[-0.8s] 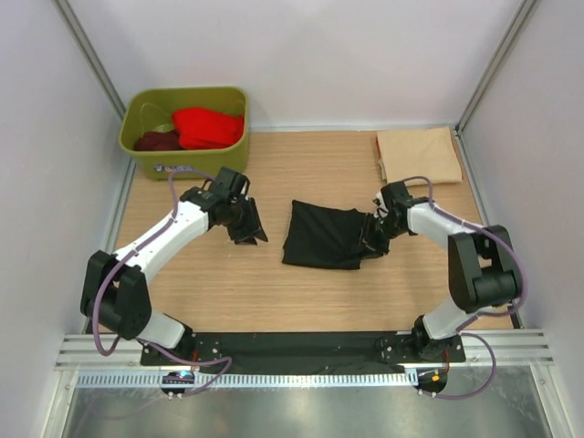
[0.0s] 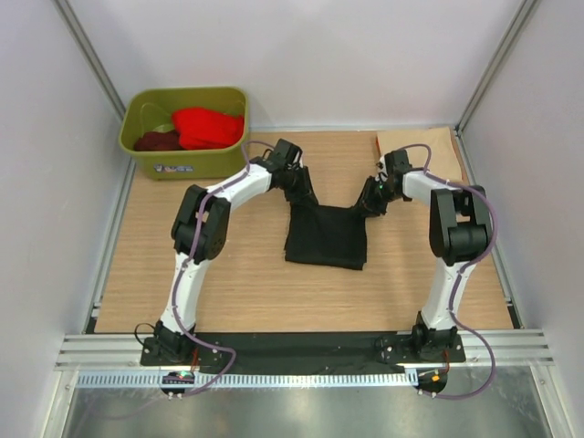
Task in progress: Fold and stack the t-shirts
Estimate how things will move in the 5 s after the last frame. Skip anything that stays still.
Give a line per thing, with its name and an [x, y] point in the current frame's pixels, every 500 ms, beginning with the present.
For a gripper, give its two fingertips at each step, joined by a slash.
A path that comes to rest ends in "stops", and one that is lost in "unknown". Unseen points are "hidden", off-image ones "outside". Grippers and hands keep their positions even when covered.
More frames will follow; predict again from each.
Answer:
robot's left gripper: [312, 205]/[317, 203] [312, 179]/[319, 177] [311, 198]/[317, 196] [307, 168]/[312, 166] [300, 199]/[300, 199] [294, 193]/[298, 192] [299, 219]/[302, 218] [296, 256]/[299, 255] [282, 243]/[287, 242] [273, 233]/[280, 231] [277, 234]/[285, 232]
robot's right gripper: [351, 213]/[355, 216] [348, 196]/[351, 198] [344, 245]/[344, 245] [342, 224]/[342, 224] [339, 222]/[339, 222] [347, 195]/[356, 203] [358, 221]/[363, 223] [351, 257]/[355, 259] [359, 225]/[373, 230] [347, 213]/[362, 219] [339, 211]/[351, 215]

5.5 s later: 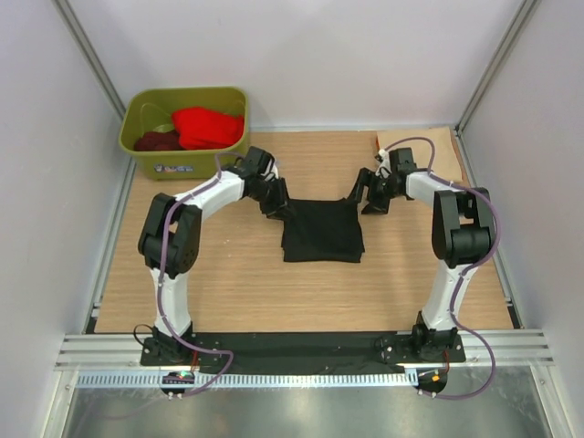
black t-shirt: [322, 231] [322, 231] [321, 231] [320, 231] [360, 207] [394, 165] [409, 157] [412, 156] [417, 147] stops
robot's left gripper: [290, 219]/[296, 217] [292, 229]/[297, 226] [292, 228]/[296, 226] [287, 223]/[291, 221] [255, 201]/[262, 198] [251, 204]/[257, 202] [253, 212]/[258, 211] [253, 218]/[259, 216] [258, 220]/[264, 218] [266, 220]/[272, 219] [275, 208]/[282, 206]
robot's right gripper: [346, 205]/[362, 212] [336, 200]/[350, 206] [340, 208]/[352, 211] [350, 216]/[350, 216] [376, 181]/[376, 181] [404, 144]/[404, 144] [438, 133]/[438, 133] [433, 130]/[433, 130] [445, 127]/[445, 127] [435, 125]/[451, 126] [397, 128]/[403, 129]

